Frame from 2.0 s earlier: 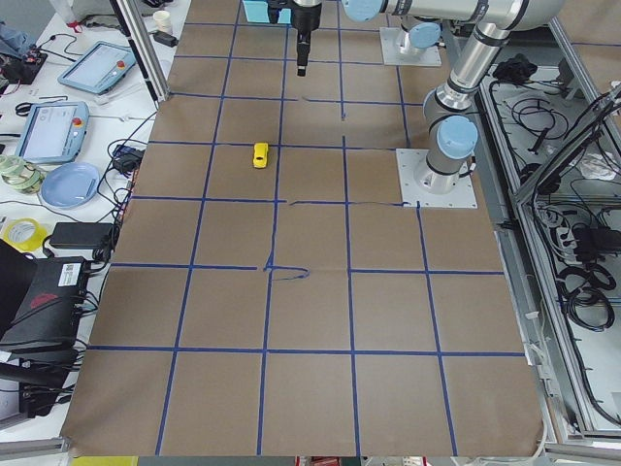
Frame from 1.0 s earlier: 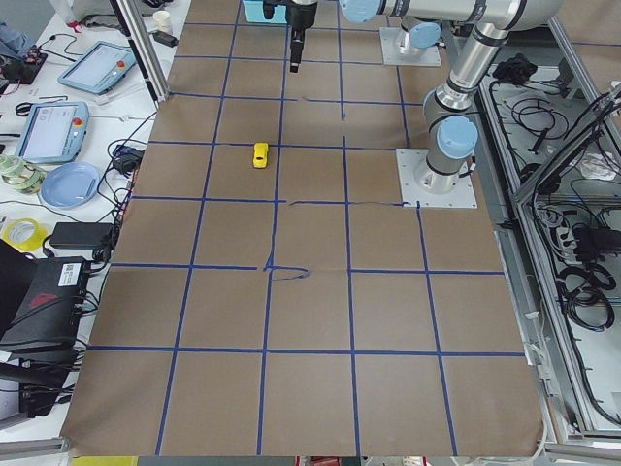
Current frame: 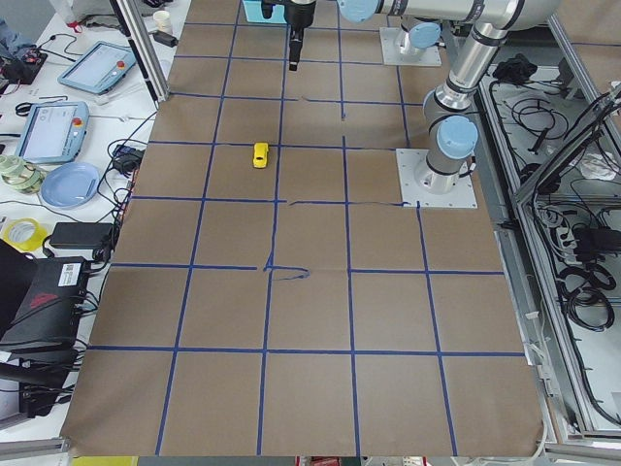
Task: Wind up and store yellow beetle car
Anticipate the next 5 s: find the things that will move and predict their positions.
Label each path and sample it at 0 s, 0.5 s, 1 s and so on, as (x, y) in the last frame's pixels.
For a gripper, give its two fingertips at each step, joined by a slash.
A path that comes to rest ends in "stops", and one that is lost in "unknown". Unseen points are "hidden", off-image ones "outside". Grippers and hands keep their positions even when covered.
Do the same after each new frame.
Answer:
robot's left gripper: (293, 71)/(295, 51) (293, 70)/(295, 50) (292, 70)/(294, 50) (283, 80)/(294, 62) (268, 101)/(291, 91) (254, 118)/(280, 117) (250, 133)/(274, 133) (249, 141)/(273, 141) (249, 147)/(272, 147) stops

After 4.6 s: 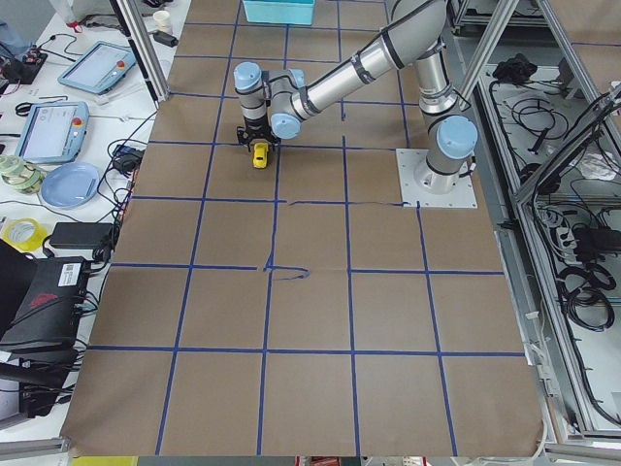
yellow beetle toy car: (260, 155) (260, 155) (260, 155) (261, 157) (260, 163) (259, 169) (258, 176) (258, 185) (257, 195) (257, 198) (256, 200)
robot's left gripper: (252, 151)/(273, 150) (252, 151)/(272, 151) (254, 153)/(270, 152) (257, 156)/(270, 155) (256, 163)/(268, 163) (255, 170)/(266, 170) (253, 178)/(265, 179) (253, 188)/(265, 189) (253, 195)/(265, 195) stops

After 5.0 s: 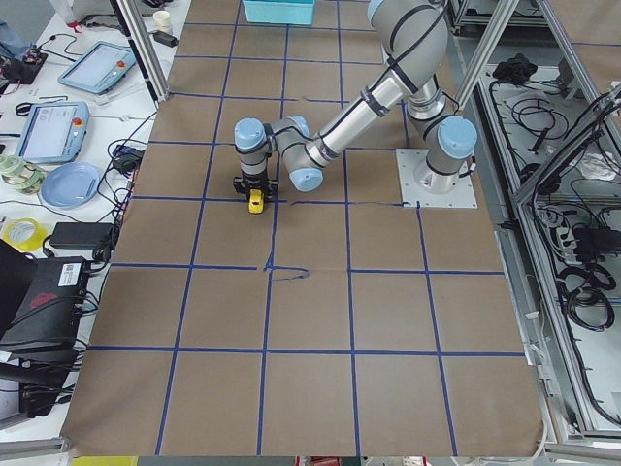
yellow beetle toy car: (256, 200) hidden hidden hidden hidden hidden (275, 31) stops
robot's left gripper: (250, 198)/(267, 199) (247, 196)/(268, 197) (246, 168)/(267, 167) (254, 108)/(275, 102) (271, 79)/(284, 66) (284, 72)/(290, 55) (280, 76)/(284, 57) stops
robot's right gripper: outside outside outside (297, 1)/outside (291, 6)/outside (286, 9)/outside (287, 13)/(272, 3) (284, 15)/(267, 8) (279, 27)/(262, 22) (284, 28)/(266, 24) (286, 32)/(269, 29)

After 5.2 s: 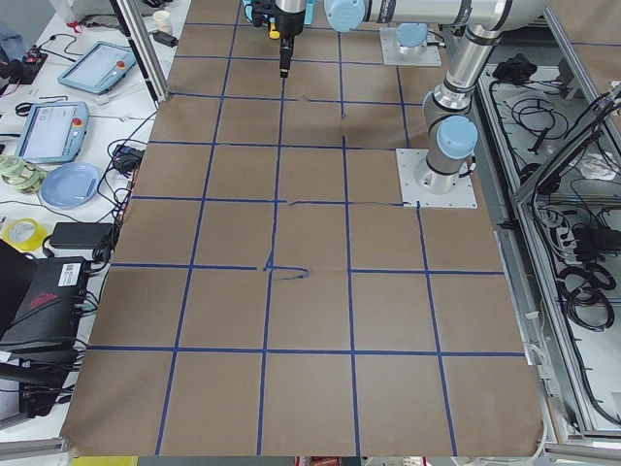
robot's right gripper: (284, 32)/(271, 31) (279, 26)/(270, 25) outside outside outside outside (285, 2)/(276, 1) outside outside outside outside

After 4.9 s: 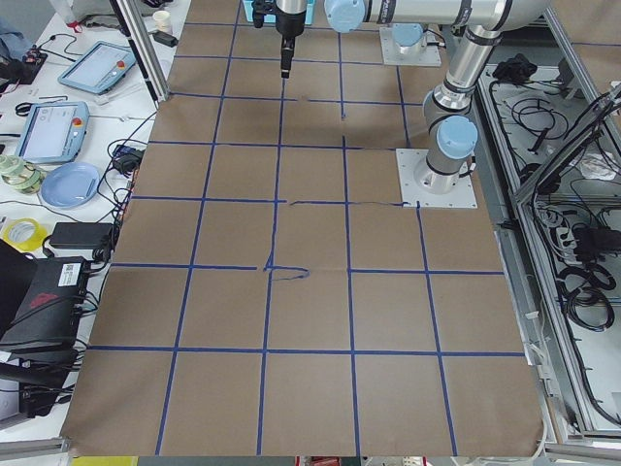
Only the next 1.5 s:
robot's right gripper: outside outside (279, 3)/outside (284, 4)/outside

